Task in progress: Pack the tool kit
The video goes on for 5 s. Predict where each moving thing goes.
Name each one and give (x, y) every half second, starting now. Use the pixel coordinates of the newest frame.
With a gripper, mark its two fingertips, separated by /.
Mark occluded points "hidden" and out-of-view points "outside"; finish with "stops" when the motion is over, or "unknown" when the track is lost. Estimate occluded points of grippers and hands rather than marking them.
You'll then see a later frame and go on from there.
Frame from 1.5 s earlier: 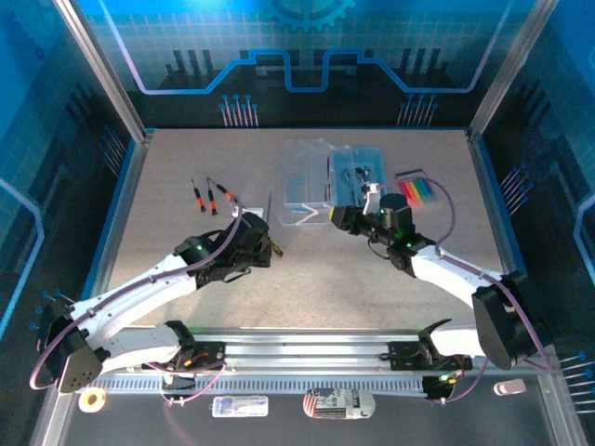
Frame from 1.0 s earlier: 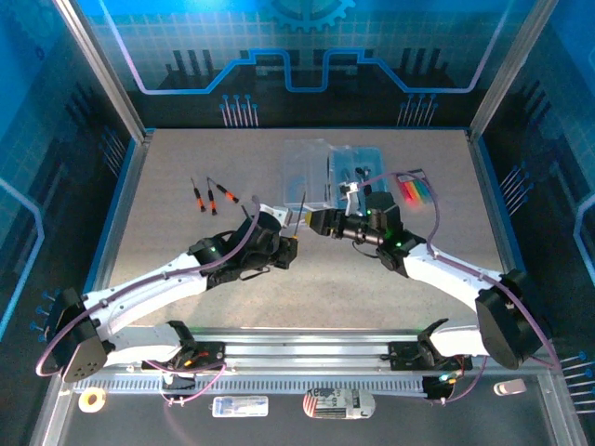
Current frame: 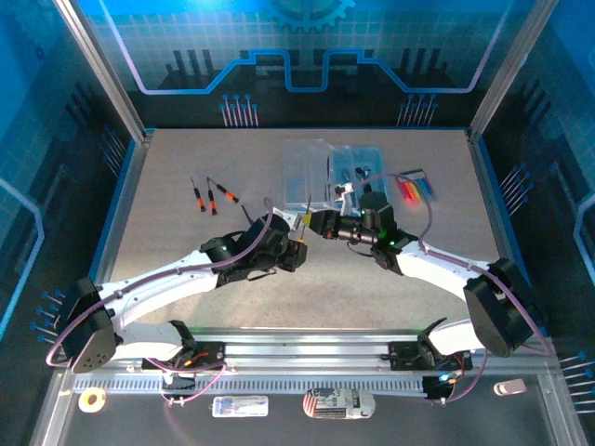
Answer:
needle file with black and yellow handle: (304, 226) (321, 219) (337, 212) (354, 204) (355, 179) (345, 168) (333, 175) stops
robot's left gripper: (295, 248)/(304, 251) (286, 244)/(304, 250) (238, 248)/(272, 250) (221, 253)/(255, 249) (217, 252)/(251, 247) (217, 252)/(251, 246) (218, 253)/(251, 246) (219, 253)/(252, 247) (225, 242)/(259, 237) (227, 235)/(260, 228) (229, 230)/(260, 222)
robot's right gripper: (305, 219)/(306, 219) (308, 219)/(308, 219) (333, 207)/(333, 207) (358, 191)/(358, 191) (367, 167)/(367, 167) (346, 160)/(346, 160) (333, 167)/(333, 167) (332, 168)/(337, 170) (339, 168)/(345, 171) (359, 193)/(369, 195) (354, 197)/(365, 198)

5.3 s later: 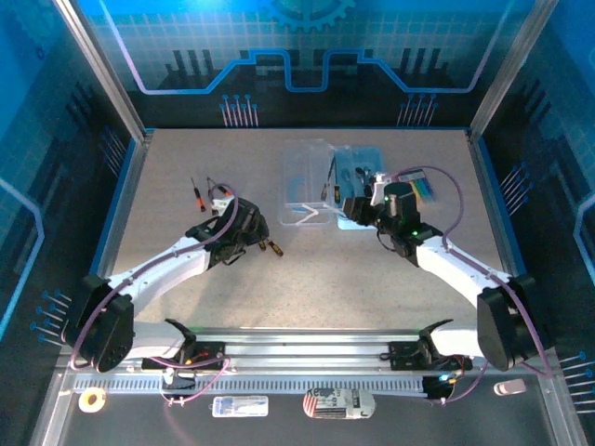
needle file with black and yellow handle: (254, 228) (254, 228) (254, 228) (254, 228) (254, 228) hidden hidden hidden (293, 220) (304, 223) (307, 223)
robot's left gripper: (231, 235)/(258, 226) (232, 235)/(253, 227) (248, 236)/(264, 230) (253, 240)/(265, 236) (251, 246)/(257, 244) (245, 251)/(248, 250) (241, 247)/(245, 247) (259, 243)/(263, 243) (288, 246)/(292, 247) (296, 248)/(300, 249) (300, 248)/(304, 249)
robot's right gripper: (347, 201)/(358, 201) (338, 203)/(350, 201) (344, 216)/(353, 214) (338, 215)/(346, 214) (337, 215)/(346, 214) (337, 215)/(346, 213) (334, 217)/(344, 215) (326, 218)/(335, 216) (315, 215)/(325, 214) (307, 215)/(313, 215) (309, 216)/(309, 216)

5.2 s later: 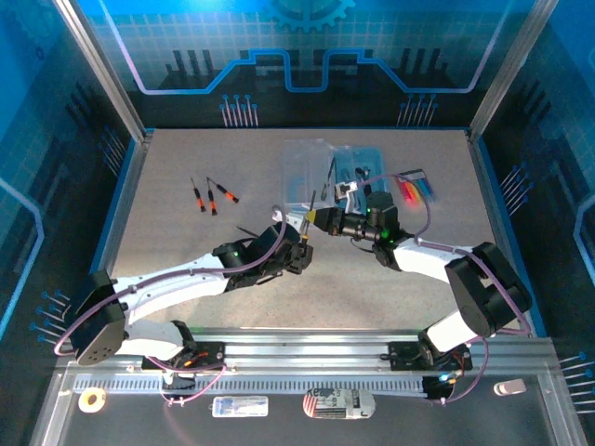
needle file with black and yellow handle: (308, 222) (337, 185) (351, 167) (344, 173) (341, 175) (341, 178) stops
robot's left gripper: (296, 247)/(308, 250) (256, 241)/(287, 243) (241, 252)/(271, 252) (238, 251)/(268, 249) (238, 251)/(268, 248) (240, 251)/(270, 249) (243, 253)/(273, 251) (249, 248)/(275, 244) (250, 252)/(276, 242) (258, 251)/(281, 242) (247, 261)/(266, 252)
robot's right gripper: (309, 216)/(309, 216) (335, 183)/(335, 183) (354, 154)/(354, 155) (343, 164)/(344, 164) (337, 165)/(337, 165) (342, 172)/(342, 172) (345, 170)/(348, 172) (352, 182)/(357, 183) (352, 205)/(357, 206) stops

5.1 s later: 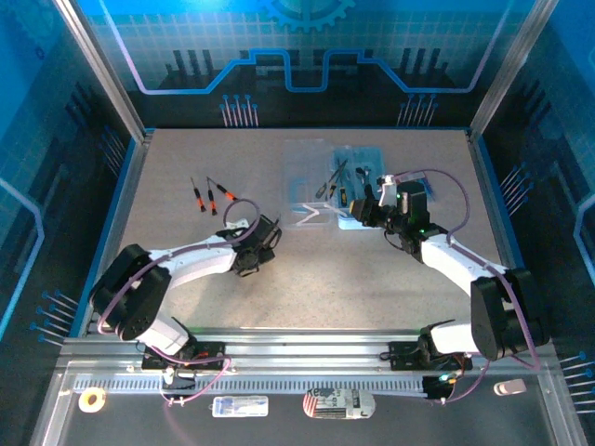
needle file with black and yellow handle: (265, 237) hidden hidden hidden (268, 224) (294, 217) (296, 216) (298, 205) (344, 155) (347, 163) (350, 170)
robot's left gripper: (243, 260)/(262, 252) (253, 241)/(272, 237) (253, 254)/(261, 254) (246, 254)/(250, 254) (266, 245)/(269, 245) (288, 242)/(291, 243) (290, 242)/(294, 243) (273, 236)/(298, 242) (247, 241)/(275, 245) stops
robot's right gripper: (351, 205)/(356, 205) (351, 205)/(356, 205) (351, 205)/(356, 205) (351, 205)/(356, 205) (324, 207)/(331, 207) (297, 204)/(303, 204) (295, 209)/(296, 209) (298, 195)/(299, 195) (345, 146)/(346, 146) (349, 155)/(350, 155) (347, 162)/(347, 162)

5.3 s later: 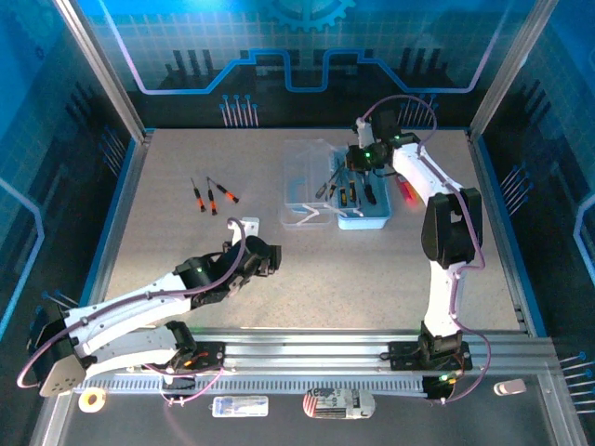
robot's left gripper: (245, 245)/(273, 248) (246, 245)/(274, 248) (231, 238)/(262, 236) (198, 213)/(213, 204) (194, 193)/(202, 188) (192, 202)/(200, 197) (196, 203)/(199, 201) (195, 210)/(196, 209) (231, 215)/(232, 215) (295, 186)/(296, 186) (322, 178)/(322, 178)
robot's right gripper: (348, 164)/(349, 164) (348, 170)/(349, 170) (348, 176)/(355, 176) (338, 217)/(343, 217) (338, 218)/(343, 216) (337, 217)/(343, 216) (337, 216)/(344, 215) (338, 216)/(344, 215) (333, 219)/(339, 218) (341, 218)/(350, 217) (353, 218)/(362, 218)

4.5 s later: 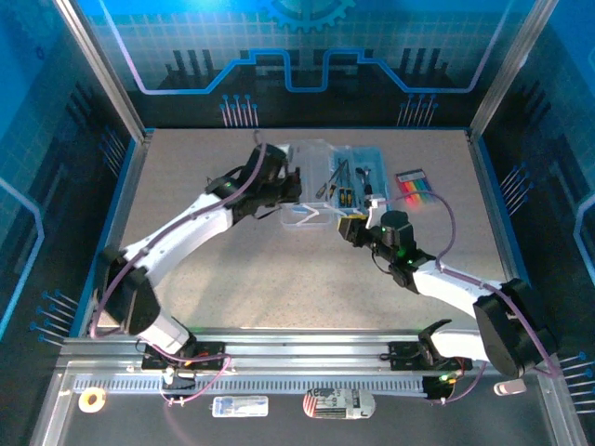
small orange and black screwdriver: (211, 197) (211, 197) (211, 197) (211, 197) hidden (211, 197) (211, 197) (211, 197) (208, 198) (207, 203) (239, 193)
robot's left gripper: (296, 186)/(297, 186) (322, 178)/(322, 178) (317, 184)/(318, 184) (314, 183)/(332, 182) (256, 171)/(281, 166) (201, 183)/(214, 176) (207, 196)/(217, 192) (205, 204)/(212, 200) (208, 205)/(214, 202) (210, 209)/(211, 208) (227, 197)/(228, 196)
robot's right gripper: (341, 218)/(350, 217) (353, 218)/(362, 218) (349, 218)/(359, 219) stops

